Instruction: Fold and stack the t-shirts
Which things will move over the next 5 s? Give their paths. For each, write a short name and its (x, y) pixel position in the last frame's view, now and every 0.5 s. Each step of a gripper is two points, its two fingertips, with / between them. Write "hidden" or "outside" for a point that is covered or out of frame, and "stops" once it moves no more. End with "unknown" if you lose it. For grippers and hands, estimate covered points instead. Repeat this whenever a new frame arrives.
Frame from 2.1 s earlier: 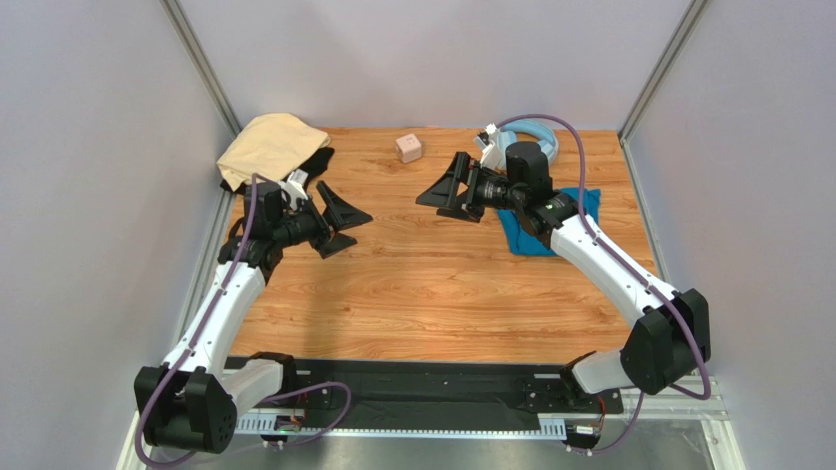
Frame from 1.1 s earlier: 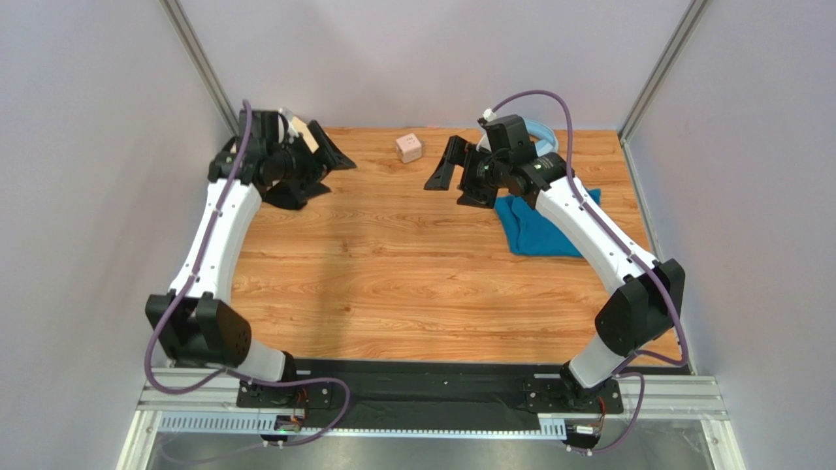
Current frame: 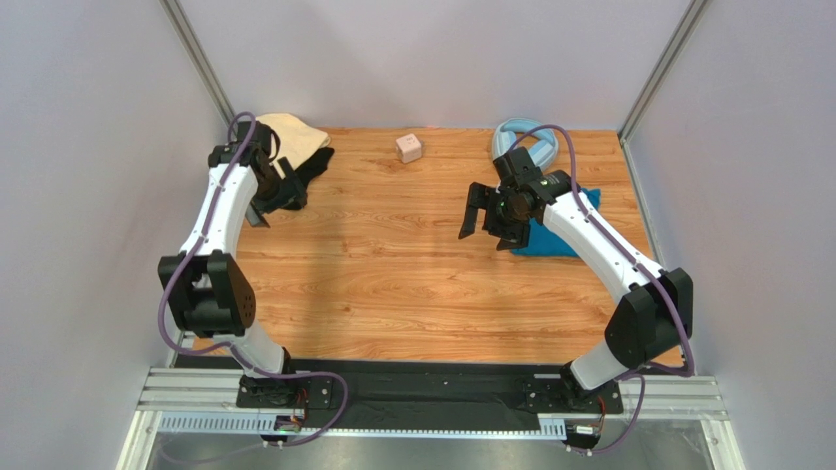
robot's left gripper: (270, 224)/(301, 206) (315, 192)/(344, 176) (308, 181)/(338, 164) (309, 203)/(334, 183) (269, 227)/(290, 200) (283, 227)/(297, 199) (365, 170)/(383, 153) (378, 159)/(398, 142) (396, 171)/(413, 154) (395, 161)/(412, 143) (394, 163)/(410, 145)
robot's right gripper: (461, 237)/(497, 247) (519, 161)/(549, 180) (562, 167)/(583, 194) (478, 175)/(499, 196) (460, 197)/(478, 219) (451, 210)/(473, 230) (459, 236)/(484, 255) (467, 252)/(493, 272) (472, 264)/(498, 284) stops

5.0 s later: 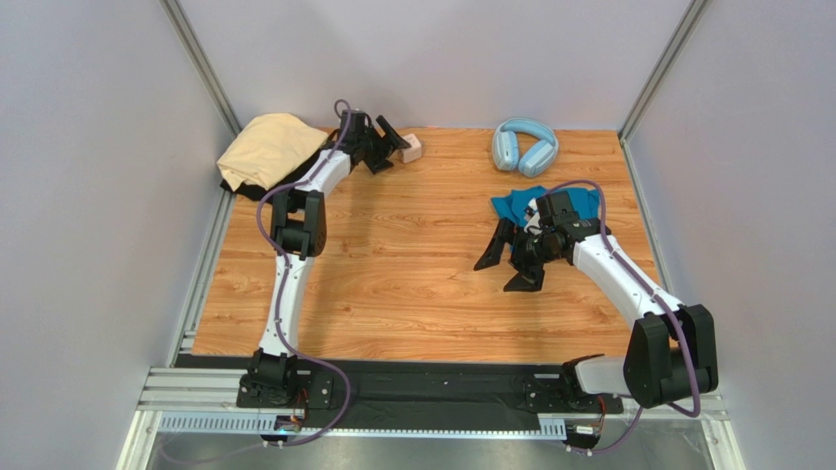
small pink cube: (409, 148) (410, 147) (420, 146) (421, 133) stops
robot's left gripper: (394, 163)/(410, 145) (399, 156)/(412, 138) (411, 156)/(424, 139) (415, 163)/(415, 163) (403, 170)/(412, 162) (399, 184)/(412, 174) (382, 184)/(397, 176) (368, 227)/(384, 220) stops
robot's right gripper: (475, 269)/(503, 288) (477, 270)/(506, 290) (478, 269)/(507, 288) (476, 263)/(505, 283) (475, 259)/(504, 278) (489, 212)/(520, 227) (495, 147)/(526, 159) (489, 143)/(517, 155) (491, 129)/(519, 140) (493, 134)/(520, 146) (492, 148)/(510, 155)

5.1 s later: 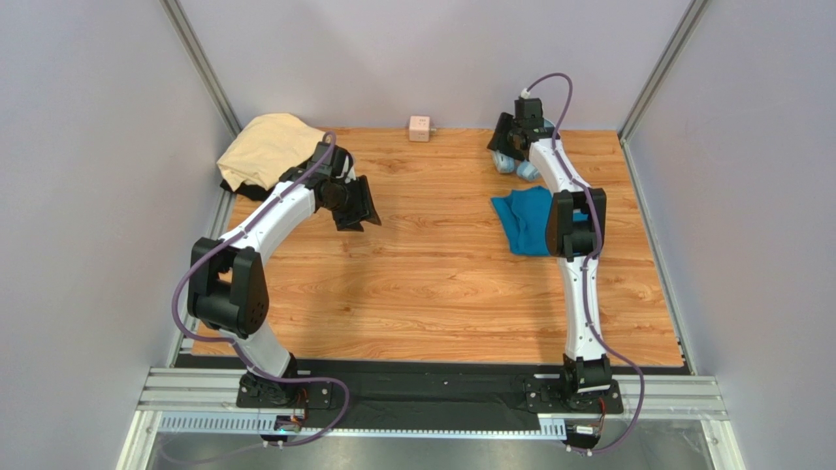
light blue headphones: (525, 151) (530, 159) (541, 155) (571, 177) (591, 242) (593, 290) (586, 295) (578, 278) (562, 242) (550, 214) (568, 227)
folded teal t-shirt: (550, 222) (550, 222) (550, 222) (550, 222) (550, 222) (550, 222) (549, 219) (546, 214) (530, 184) (518, 160) (517, 158)
robot's left gripper: (364, 229)/(380, 223) (362, 240)/(378, 234) (360, 242)/(376, 236) (361, 240)/(377, 234) (368, 239)/(383, 233) (375, 238)/(390, 233) (375, 239)/(390, 233) (372, 240)/(387, 235) (365, 243)/(381, 238) stops
robot's right gripper: (493, 149)/(507, 154) (499, 155)/(508, 158) (507, 140)/(516, 143) (533, 135)/(544, 137) (557, 221)/(569, 225) (554, 279)/(565, 284) (544, 280)/(555, 285) (539, 262)/(549, 266) (523, 218)/(532, 223) (514, 194)/(523, 199) (528, 211)/(538, 216)

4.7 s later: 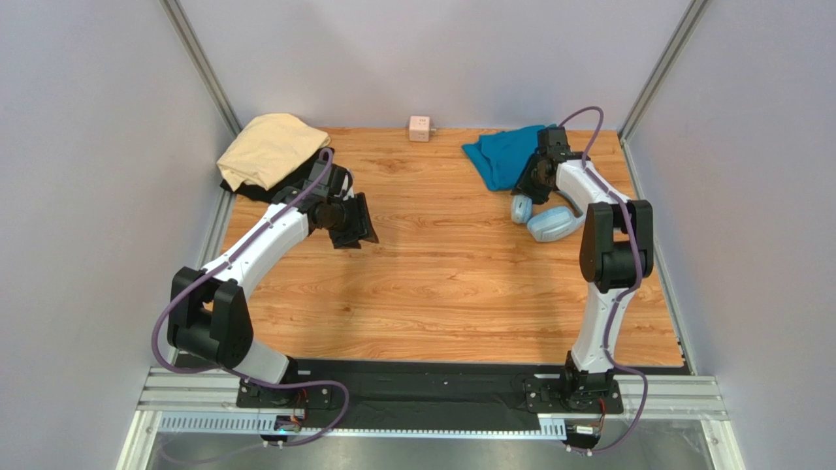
light blue headphones: (550, 213) (579, 235) (589, 245) stops
folded teal t-shirt: (517, 158) (517, 158) (517, 158) (517, 158) (517, 158) (517, 158) (517, 158) (517, 158) (518, 160) (522, 177) (522, 180)
robot's left gripper: (361, 245)/(378, 240) (363, 243)/(379, 238) (363, 240)/(379, 235) (363, 245)/(379, 240) (356, 226)/(373, 219) (328, 224)/(345, 214) (332, 210)/(346, 201) (330, 240)/(345, 231) (324, 242)/(339, 233) stops
robot's right gripper: (516, 197)/(525, 202) (547, 217)/(556, 223) (558, 224)/(568, 230) (552, 227)/(580, 242) (548, 188)/(577, 209) (526, 198)/(553, 219) (529, 188)/(547, 198) (531, 153)/(531, 153) (526, 168)/(526, 168) (531, 189)/(532, 189) (512, 162)/(526, 170)

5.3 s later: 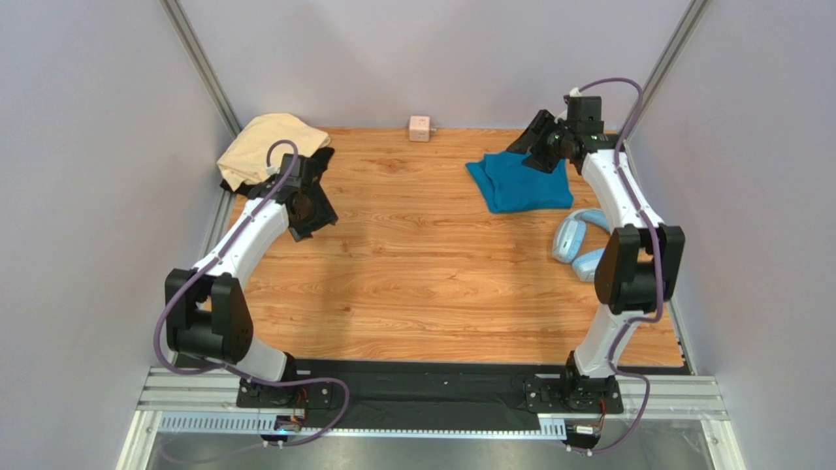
robot's left gripper: (312, 234)/(332, 223) (292, 209)/(312, 199) (279, 215)/(290, 198) (286, 203)/(291, 185) (249, 188)/(250, 167) (217, 188)/(208, 167) (211, 195)/(202, 181) (188, 193)/(182, 183) (152, 209)/(145, 198) (142, 215)/(135, 201) (137, 220)/(130, 208)
robot's right gripper: (508, 151)/(522, 162) (506, 206)/(519, 216) (507, 214)/(520, 224) (507, 223)/(520, 233) (499, 224)/(512, 234) (486, 222)/(499, 231) (482, 225)/(495, 234) (485, 228)/(499, 238) stops

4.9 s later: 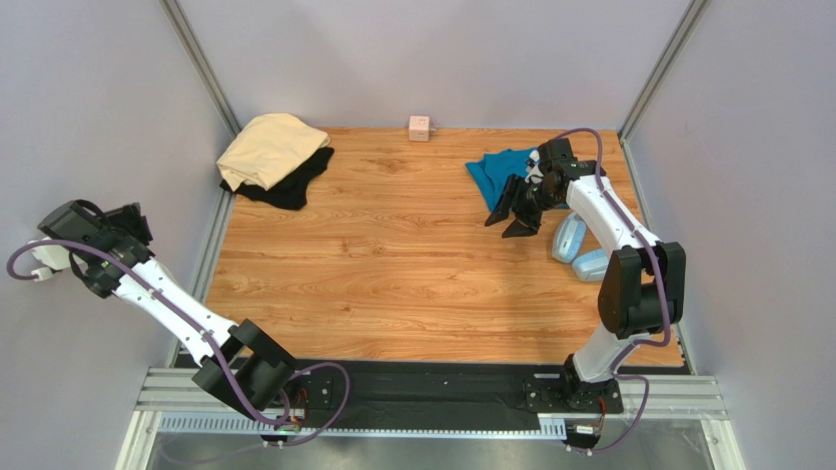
robot's left gripper: (138, 217)/(132, 206) (142, 218)/(135, 205) (249, 223)/(247, 209) (268, 195)/(269, 181) (281, 188)/(277, 173) (265, 177)/(262, 162) (260, 188)/(259, 173) (265, 196)/(264, 181) (266, 195)/(265, 182) (269, 185)/(269, 172) (274, 174)/(274, 174)
robot's right gripper: (486, 225)/(502, 235) (484, 228)/(500, 238) (483, 231)/(498, 241) (485, 226)/(502, 235) (487, 233)/(503, 243) (486, 241)/(503, 250) (485, 239)/(501, 249) (485, 240)/(501, 250) (484, 242)/(499, 252) (480, 237)/(496, 247) (478, 234)/(494, 244)

